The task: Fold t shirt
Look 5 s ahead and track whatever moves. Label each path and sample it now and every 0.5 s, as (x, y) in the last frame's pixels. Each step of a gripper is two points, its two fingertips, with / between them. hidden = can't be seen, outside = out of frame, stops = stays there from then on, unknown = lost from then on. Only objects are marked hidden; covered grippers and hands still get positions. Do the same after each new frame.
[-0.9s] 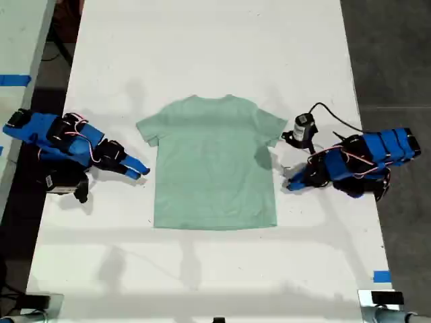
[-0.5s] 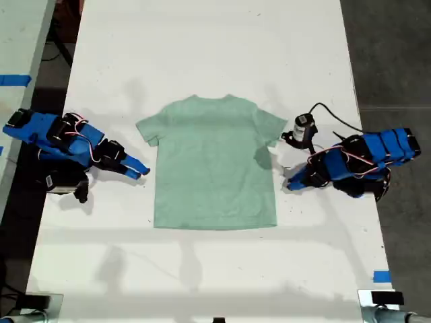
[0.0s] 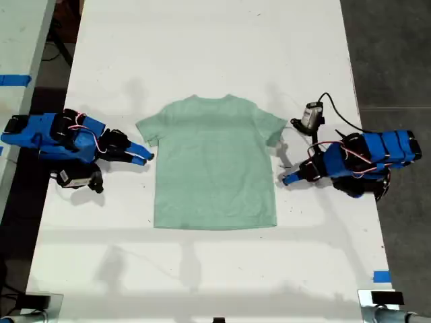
robot's left gripper: (147, 165)/(150, 162) (148, 159)/(148, 159) (147, 124)/(147, 124) stops
robot's right gripper: (289, 179)/(287, 181) (289, 173)/(288, 172) (298, 140)/(292, 138) (295, 120)/(282, 114) (286, 123)/(285, 122) (264, 108)/(262, 108) (229, 136)/(223, 137) (253, 123)/(244, 123) (296, 163)/(292, 163) (291, 165)/(291, 165) (290, 161)/(289, 161)

